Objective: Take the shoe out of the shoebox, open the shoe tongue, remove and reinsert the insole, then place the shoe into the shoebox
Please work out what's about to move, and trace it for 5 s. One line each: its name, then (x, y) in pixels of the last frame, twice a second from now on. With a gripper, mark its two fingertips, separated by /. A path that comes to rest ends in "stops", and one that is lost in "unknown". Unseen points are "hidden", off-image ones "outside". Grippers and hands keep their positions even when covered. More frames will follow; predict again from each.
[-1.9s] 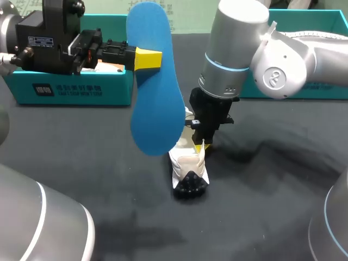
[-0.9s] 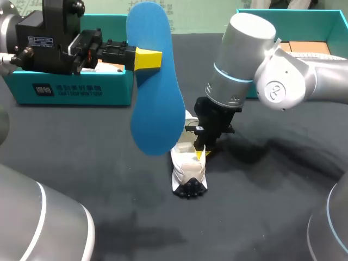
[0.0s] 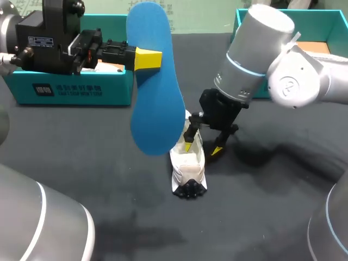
black and blue insole: (155, 82) (155, 80) (141, 45) (139, 38) (142, 48) (146, 58) (150, 68) (151, 84) (155, 89) (166, 93) (175, 93)
robot's left gripper: (162, 56)/(162, 57) (162, 54)/(162, 55) (146, 33)/(146, 36) (143, 30)/(143, 33) (142, 44)/(142, 47) (150, 72)/(150, 74) (151, 80)/(151, 82) (153, 102)/(153, 103) (157, 107)/(157, 108) (170, 110)/(170, 111) (180, 106)/(180, 107)
robot's right gripper: (187, 148)/(209, 151) (196, 136)/(221, 142) (195, 113)/(214, 125) (202, 109)/(217, 123) (208, 85)/(218, 104) (210, 75)/(216, 97) (212, 72)/(215, 95) (208, 65)/(211, 90) (203, 64)/(204, 89) (187, 70)/(188, 95) (181, 81)/(182, 94)

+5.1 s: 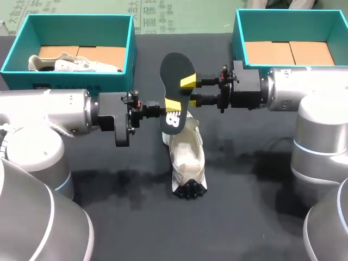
robot's left gripper: (181, 106)/(181, 108) (185, 108)/(185, 109) (184, 108)/(184, 109) (182, 105)/(181, 109) (148, 74)/(141, 96) (145, 58)/(133, 85) (160, 30)/(136, 56) (185, 13)/(154, 35) (195, 18)/(158, 27) (206, 24)/(169, 23) (207, 28)/(170, 23)
robot's right gripper: (181, 81)/(181, 94) (177, 81)/(178, 91) (176, 83)/(176, 88) (176, 85)/(177, 88) (178, 90)/(178, 93) stops

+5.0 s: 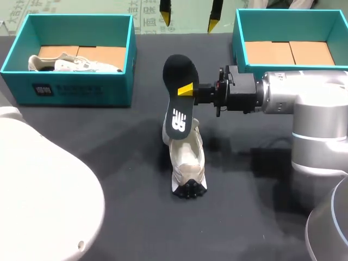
black and blue insole: (180, 95) (180, 95) (180, 95) (180, 95) (180, 95) (180, 95) (180, 95) (180, 95) (182, 105) stops
robot's left gripper: (207, 28)/(170, 23) (182, 32)/(147, 32) (172, 33)/(141, 43) (158, 35)/(135, 53) (156, 61)/(139, 80) (159, 68)/(147, 89) (161, 73)/(155, 95) (169, 73)/(166, 98) (175, 78)/(173, 98) (182, 84)/(180, 95) (185, 88)/(184, 93)
robot's right gripper: (178, 90)/(178, 92) (178, 90)/(178, 92) (178, 90)/(178, 92) (178, 90)/(178, 92) (178, 90)/(178, 92) (178, 90)/(178, 92) (178, 90)/(178, 92) (178, 90)/(178, 93) (179, 99)/(179, 102) stops

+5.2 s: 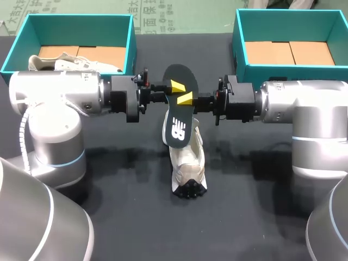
black and blue insole: (180, 104) (181, 105) (181, 104) (180, 105) (173, 110) (161, 114) (162, 134) (163, 150) (160, 152) (154, 151) (149, 151)
robot's left gripper: (185, 88)/(185, 92) (186, 90)/(185, 91) (186, 89)/(186, 91) (185, 90)/(185, 91) (179, 94)/(179, 95) (167, 100)/(167, 102) (173, 116)/(173, 117) (171, 130)/(170, 132) (170, 139)/(170, 141) (168, 140)/(168, 142) (168, 144)/(167, 146)
robot's right gripper: (177, 99)/(177, 101) (178, 99)/(178, 102) (179, 99)/(179, 102) (179, 96)/(179, 104) (186, 89)/(187, 111) (196, 89)/(198, 110) (200, 100)/(205, 113) (202, 105)/(210, 111) (205, 124)/(211, 120) (208, 134)/(211, 123) (211, 148)/(213, 133)

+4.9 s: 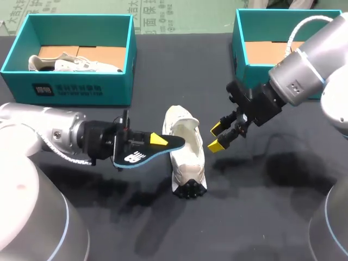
black and blue insole: (148, 151) (152, 150) (162, 152) (166, 155) (171, 155) (172, 154) (176, 154) (180, 153) (181, 150) (182, 149) (184, 152)
robot's left gripper: (167, 144)/(167, 146) (170, 148)/(170, 150) (179, 150)/(179, 152) (183, 151)/(183, 153) (186, 152)/(185, 154) (186, 152)/(186, 154) (189, 151)/(189, 153) (192, 154)/(192, 156) (190, 150)/(190, 152) stops
robot's right gripper: (210, 148)/(213, 133) (213, 154)/(213, 135) (209, 164)/(211, 143) (212, 167)/(213, 143) (213, 173)/(214, 148) (209, 168)/(211, 145) stops

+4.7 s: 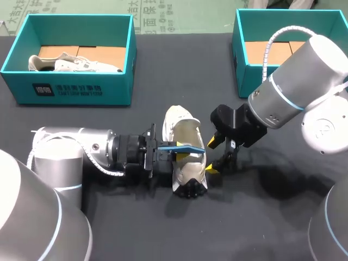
black and blue insole: (183, 150) (185, 153) (188, 153) (189, 153) (189, 154) (188, 155) (188, 153) (187, 148) (187, 147) stops
robot's left gripper: (191, 150)/(191, 152) (192, 150)/(191, 152) (191, 151)/(191, 153) (193, 150)/(193, 152) (195, 147)/(195, 155) (196, 146)/(196, 155) (195, 151)/(195, 152) (193, 150)/(193, 152) (196, 148)/(196, 151) (197, 144)/(197, 154) (195, 149)/(195, 153)

